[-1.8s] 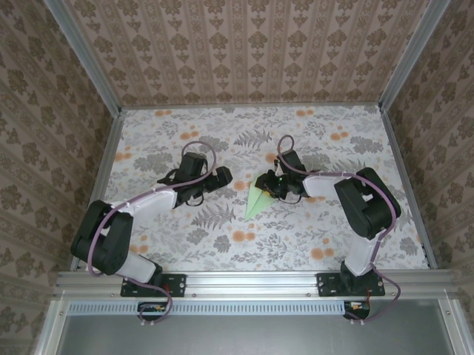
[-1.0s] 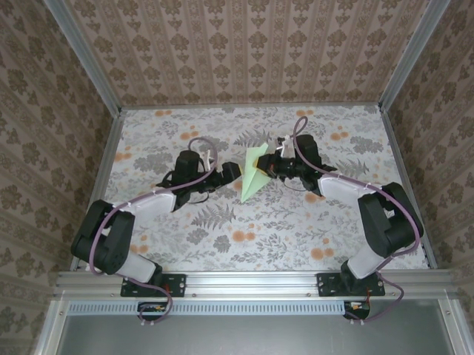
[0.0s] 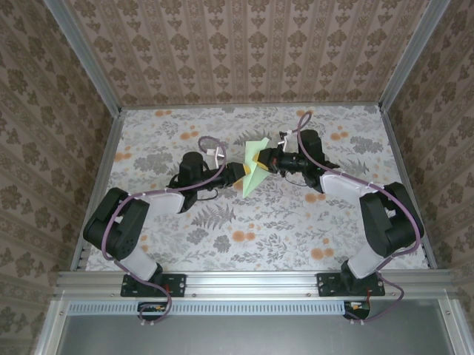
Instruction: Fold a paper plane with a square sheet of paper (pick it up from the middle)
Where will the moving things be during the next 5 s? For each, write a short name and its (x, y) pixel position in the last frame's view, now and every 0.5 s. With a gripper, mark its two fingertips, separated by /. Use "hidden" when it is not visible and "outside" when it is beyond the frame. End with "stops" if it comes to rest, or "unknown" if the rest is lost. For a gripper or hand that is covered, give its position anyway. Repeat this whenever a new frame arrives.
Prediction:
light green folded paper: (256, 164) (256, 165) (252, 166) (236, 169) hidden (224, 186) (226, 183) (227, 184) (234, 187) (245, 188) (246, 188)
robot's left gripper: (246, 173)/(249, 170) (246, 173)/(248, 171) (246, 172)/(246, 171) (222, 174)/(223, 174) (204, 179)/(205, 179) (225, 182)/(235, 183) (198, 177)/(220, 170) (172, 190)/(195, 179) (174, 190)/(197, 179) (178, 188)/(200, 177) (185, 187)/(206, 177)
robot's right gripper: (254, 159)/(254, 160) (254, 161)/(254, 162) (253, 162)/(256, 166) (267, 160)/(278, 169) (281, 170)/(294, 178) (287, 174)/(302, 183) (255, 189)/(264, 192) (217, 197)/(225, 198) (234, 205)/(242, 203) (251, 189)/(260, 189) (250, 194)/(259, 195)

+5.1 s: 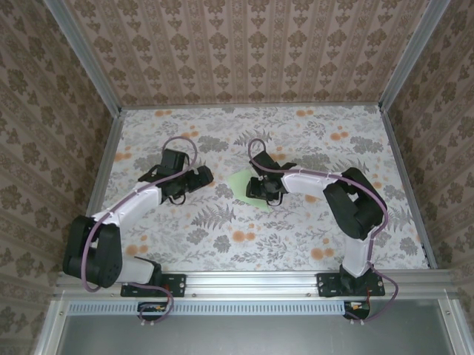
light green folded paper: (247, 189) (249, 190) (252, 192) (254, 193) (256, 193) (257, 192) (256, 192) (254, 192) (252, 193) (247, 193) (246, 196)
robot's left gripper: (186, 188)/(208, 177) (204, 191)/(224, 182) (231, 204)/(246, 196) (241, 202)/(252, 194) (246, 200)/(256, 192) (253, 192)/(254, 192) (252, 194)/(253, 193) (251, 195)/(251, 195) (248, 194)/(249, 194) (241, 194)/(244, 191) (218, 188)/(225, 180)
robot's right gripper: (250, 194)/(259, 196) (258, 199)/(265, 200) (260, 198)/(266, 200) (262, 197)/(267, 200) (263, 197)/(268, 200) (262, 195)/(270, 198) (260, 200)/(271, 195) (255, 211)/(264, 201) (251, 202)/(258, 194) (252, 199)/(254, 197) (250, 202)/(250, 202)

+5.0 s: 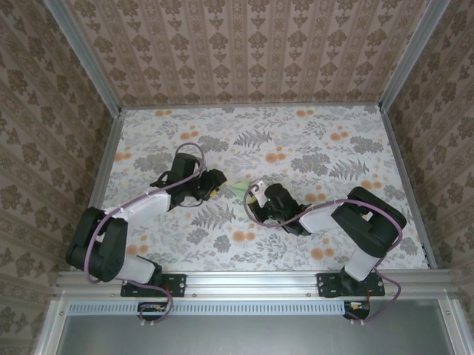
robot's left gripper: (218, 188)/(225, 180) (226, 197)/(232, 193) (232, 200)/(236, 198) (236, 198)/(238, 197) (238, 199)/(240, 198) (238, 200)/(240, 199) (238, 200)/(240, 199) (239, 200)/(241, 198) (241, 198)/(244, 196) (243, 201)/(245, 200) (243, 202)/(245, 200)
robot's right gripper: (250, 202)/(250, 202) (243, 206)/(244, 205) (243, 207)/(245, 206) (244, 206)/(245, 206) (242, 205)/(245, 205) (244, 208)/(248, 208) (248, 211)/(251, 211) (250, 211)/(252, 211) (250, 212)/(251, 213) (248, 212)/(251, 213) (251, 216)/(255, 216)

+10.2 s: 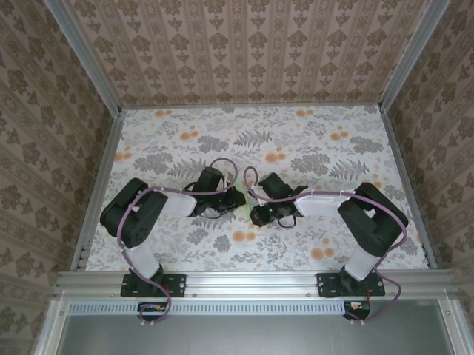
robot's right gripper: (252, 220)/(253, 220) (251, 217)/(251, 217) (251, 220)/(251, 220) (251, 220)/(251, 220) (251, 220)/(252, 220) (249, 211)/(253, 210) (248, 216)/(248, 216) (250, 219)/(250, 219) (254, 222)/(254, 222) (250, 218)/(250, 218) (251, 218)/(251, 218)

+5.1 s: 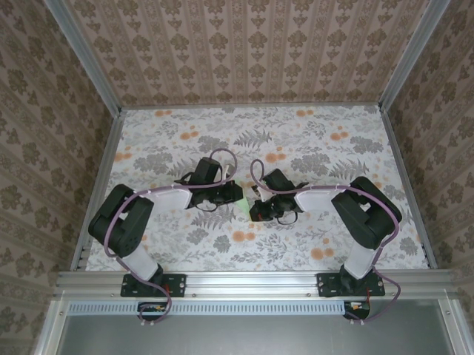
robot's left gripper: (242, 196)/(243, 196) (240, 202)/(241, 202) (239, 203)/(240, 203) (239, 203)/(240, 203) (238, 201)/(239, 201) (237, 197)/(239, 196) (235, 196)/(236, 196) (227, 190)/(228, 190) (209, 179)/(211, 178) (233, 184)/(234, 184) (236, 196)/(237, 196)
robot's right gripper: (251, 218)/(251, 218) (251, 218)/(251, 218) (250, 217)/(250, 217) (244, 211)/(244, 211) (245, 212)/(245, 212) (245, 212)/(245, 212) (246, 213)/(246, 213) (249, 214)/(249, 214) (251, 217)/(251, 217) (252, 217)/(252, 217) (245, 211)/(245, 211)

